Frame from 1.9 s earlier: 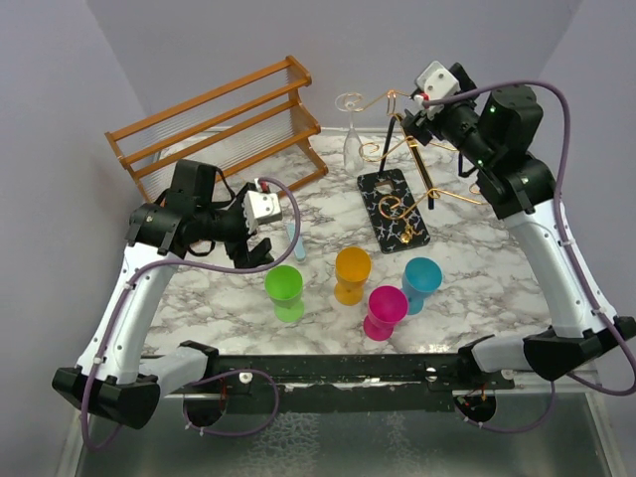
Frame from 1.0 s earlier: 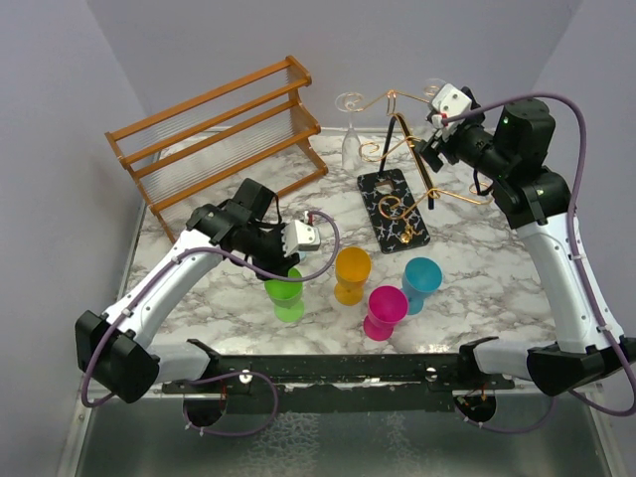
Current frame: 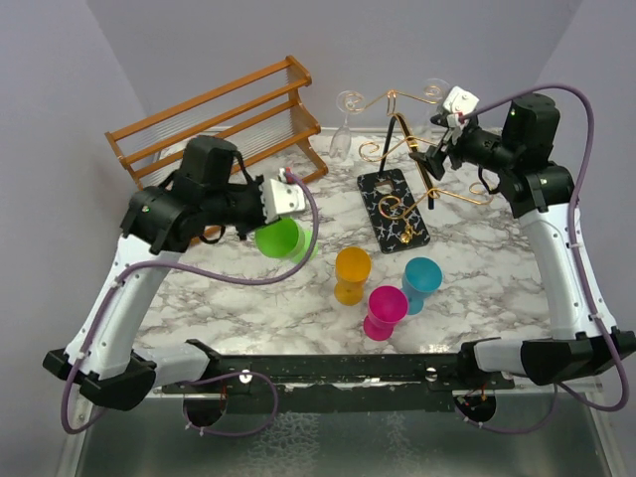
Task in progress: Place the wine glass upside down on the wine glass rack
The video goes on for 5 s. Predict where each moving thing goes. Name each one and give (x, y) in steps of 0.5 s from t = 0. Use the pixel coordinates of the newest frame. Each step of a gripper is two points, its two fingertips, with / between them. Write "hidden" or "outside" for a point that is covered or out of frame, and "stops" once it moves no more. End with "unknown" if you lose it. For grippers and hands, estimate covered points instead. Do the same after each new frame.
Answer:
green wine glass: (285, 240) (300, 151) (315, 124) (327, 106) (332, 109) (337, 117) (405, 95) (478, 78) (506, 88) (509, 94) (491, 104)
robot's left gripper: (282, 217)/(282, 218) (277, 129)/(277, 130) (294, 93)/(295, 93) (299, 88)/(300, 88) (305, 90)/(305, 91) (303, 92)/(313, 103) (263, 96)/(296, 129) (246, 122)/(279, 155) (237, 123)/(272, 153) (229, 120)/(265, 148) (223, 118)/(261, 146)
robot's right gripper: (409, 153)/(429, 120) (390, 136)/(401, 113) (375, 139)/(382, 128) (364, 133)/(369, 129) (363, 120)/(366, 117) (372, 114)/(374, 113) (415, 95)/(417, 95) (536, 78)/(539, 77) (568, 84)/(572, 83) (573, 85)/(576, 84) (538, 85)/(541, 83)

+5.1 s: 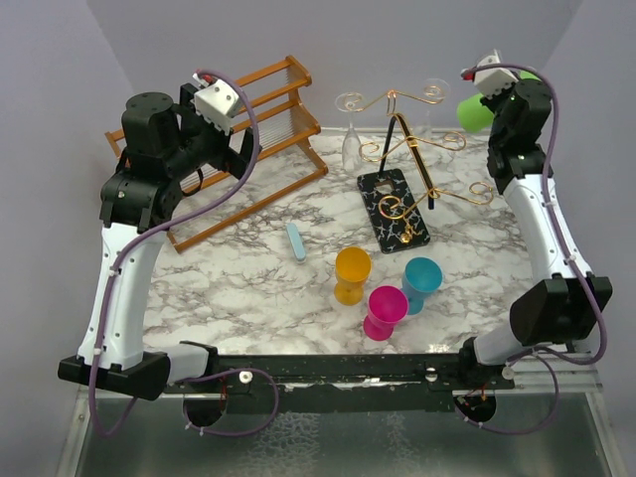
green wine glass: (489, 105) (468, 117) (456, 124) (445, 131) (437, 141) (433, 152) (435, 157) (435, 161) (443, 170) (452, 165) (446, 162)
robot's right gripper: (530, 87)/(533, 86) (486, 105)/(488, 103) (476, 99)/(477, 97) (463, 100)/(464, 98) (451, 109)/(452, 106) (443, 119)/(444, 115) (444, 126)/(445, 122) (450, 130)/(451, 125) (461, 138)/(462, 133) (469, 131)/(471, 126) (464, 130)/(466, 126)

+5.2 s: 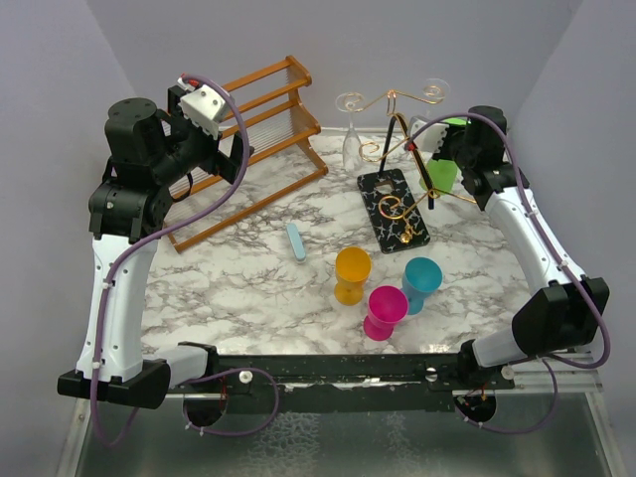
orange wine glass: (352, 274) (352, 274) (352, 274) (352, 274) (352, 274) (352, 274) (352, 274) (352, 274) (352, 274) (347, 274) (339, 266)
robot's left gripper: (214, 119)/(253, 147) (214, 118)/(253, 147) (214, 119)/(253, 148) (215, 123)/(253, 151) (220, 133)/(256, 161) (238, 147)/(269, 173) (287, 174)/(309, 197) (329, 217)/(344, 239) (341, 234)/(353, 254) (346, 250)/(348, 254) (343, 245)/(344, 246)
robot's right gripper: (460, 131)/(462, 126) (452, 135)/(455, 129) (449, 138)/(453, 130) (447, 144)/(452, 132) (442, 146)/(447, 133) (435, 153)/(442, 137) (434, 149)/(451, 126) (444, 141)/(467, 114) (443, 145)/(466, 118) stops

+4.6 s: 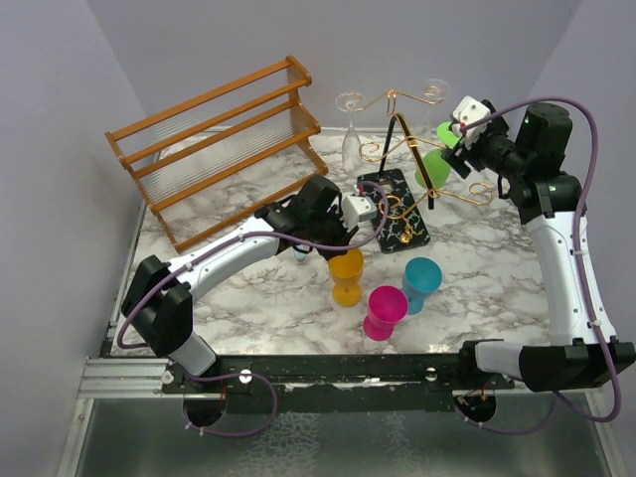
orange wine glass: (346, 274) (337, 263) (305, 233) (286, 189) (272, 145) (275, 120) (287, 115) (298, 118) (306, 124) (310, 125) (313, 129)
robot's left gripper: (346, 251)/(347, 253) (341, 243)/(342, 244) (310, 212)/(310, 213) (268, 167)/(268, 168) (248, 117)/(249, 118) (246, 94)/(247, 95) (261, 90)/(262, 91) (275, 93)/(275, 94) (289, 101)/(290, 102) (295, 101)/(296, 102) (297, 104)/(297, 105)
robot's right gripper: (443, 149)/(465, 121) (443, 150)/(465, 121) (435, 153)/(456, 123) (417, 150)/(431, 126) (386, 155)/(395, 133) (368, 151)/(375, 133) (352, 147)/(357, 135) (347, 136)/(353, 127) (348, 129)/(352, 126) (349, 131)/(352, 129) (348, 135)/(349, 134)

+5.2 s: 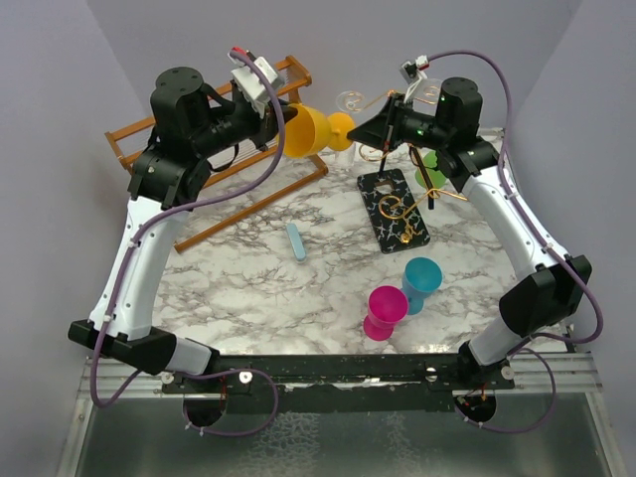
orange wine glass: (313, 131) (314, 129) (322, 141) (332, 151) (346, 154) (359, 162) (365, 172) (362, 180) (356, 182) (352, 180) (354, 176)
robot's left gripper: (296, 107)/(298, 110) (276, 120)/(292, 149) (261, 138)/(277, 178) (261, 140)/(277, 180) (263, 140)/(278, 180) stops
robot's right gripper: (348, 134)/(349, 134) (358, 120)/(359, 119) (367, 116)/(369, 114) (369, 125)/(370, 124) (383, 126)/(384, 124) (393, 131)/(394, 129) (396, 141)/(397, 139) (389, 149)/(390, 147) (382, 149)/(383, 146) (376, 149)/(377, 146) (381, 141)/(382, 139)

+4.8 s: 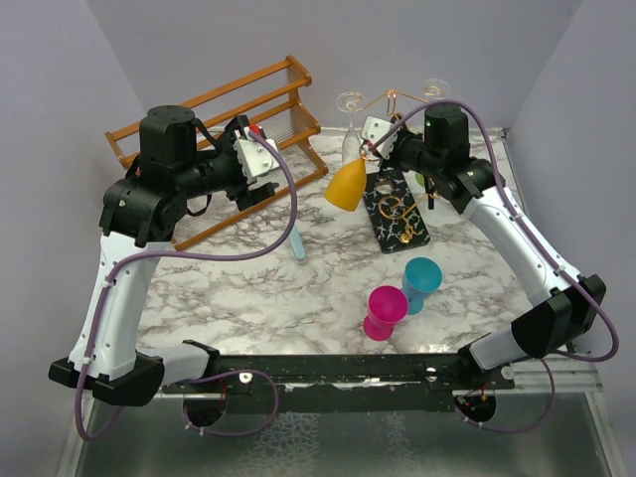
orange wine glass: (351, 178) (360, 174) (365, 181) (368, 171) stops
pink wine glass: (385, 312) (385, 312) (385, 312) (385, 312) (385, 312) (385, 312) (385, 312) (385, 312) (385, 312) (373, 312) (347, 280)
robot's left gripper: (265, 144)/(279, 184) (265, 144)/(279, 184) (265, 144)/(279, 184) (266, 145)/(280, 185) (274, 151)/(288, 189) (313, 182)/(322, 212) (356, 238)/(359, 264) (383, 268)/(383, 294) (391, 287)/(390, 300) (379, 300)/(379, 300) (356, 269)/(355, 269)
robot's right gripper: (377, 145)/(378, 143) (383, 140)/(384, 137) (383, 148)/(385, 144) (386, 155)/(388, 148) (391, 166)/(396, 151) (424, 165)/(440, 139) (445, 167)/(465, 141) (454, 172)/(475, 148) (454, 173)/(475, 148) (452, 173)/(473, 148) (453, 160)/(475, 133)

